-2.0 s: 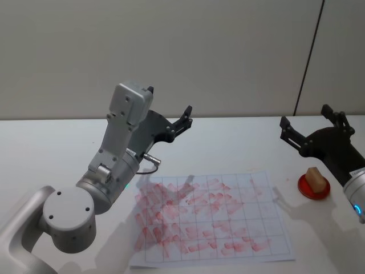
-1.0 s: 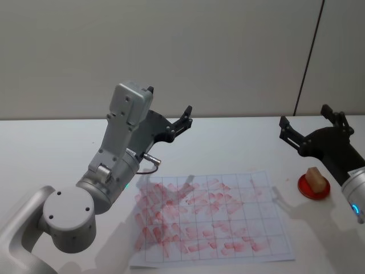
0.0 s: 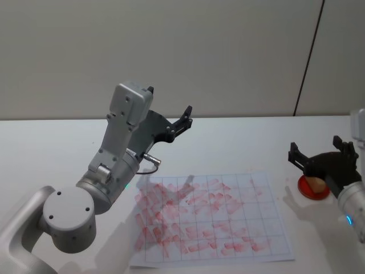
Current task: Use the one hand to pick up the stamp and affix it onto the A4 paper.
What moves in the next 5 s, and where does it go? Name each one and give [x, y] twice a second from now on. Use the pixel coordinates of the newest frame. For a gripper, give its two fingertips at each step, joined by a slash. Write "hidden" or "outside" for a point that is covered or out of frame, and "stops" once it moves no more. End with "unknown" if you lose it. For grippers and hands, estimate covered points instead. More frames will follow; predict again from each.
wooden stamp: [315, 180] [315, 180] [315, 180] [315, 180] [315, 180] [317, 182] [318, 182] [314, 172] [294, 148] [272, 153] [258, 172]
robot's right gripper: [293, 148]/[333, 141] [296, 157]/[333, 149] [296, 168]/[331, 160] [303, 176]/[328, 170] [311, 177]/[320, 176] [314, 182]/[321, 181] [315, 185]/[323, 184] [315, 168]/[322, 167] [296, 136]/[304, 134] [263, 154]/[271, 151] [254, 173]/[261, 169]

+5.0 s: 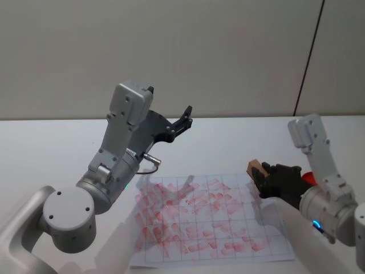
wooden stamp: [258, 172] [254, 180] [251, 184] [249, 186] [249, 182] [258, 160] [287, 130] [314, 146] [327, 167] [323, 175] [318, 178]
robot's right gripper: [254, 173]/[261, 169] [250, 181]/[257, 177] [247, 185]/[254, 182] [245, 190]/[252, 187] [245, 189]/[251, 186] [252, 155]/[259, 152] [284, 131]/[292, 128] [312, 148]/[320, 147] [323, 168]/[331, 167] [319, 174]/[327, 172] [305, 168]/[328, 163]

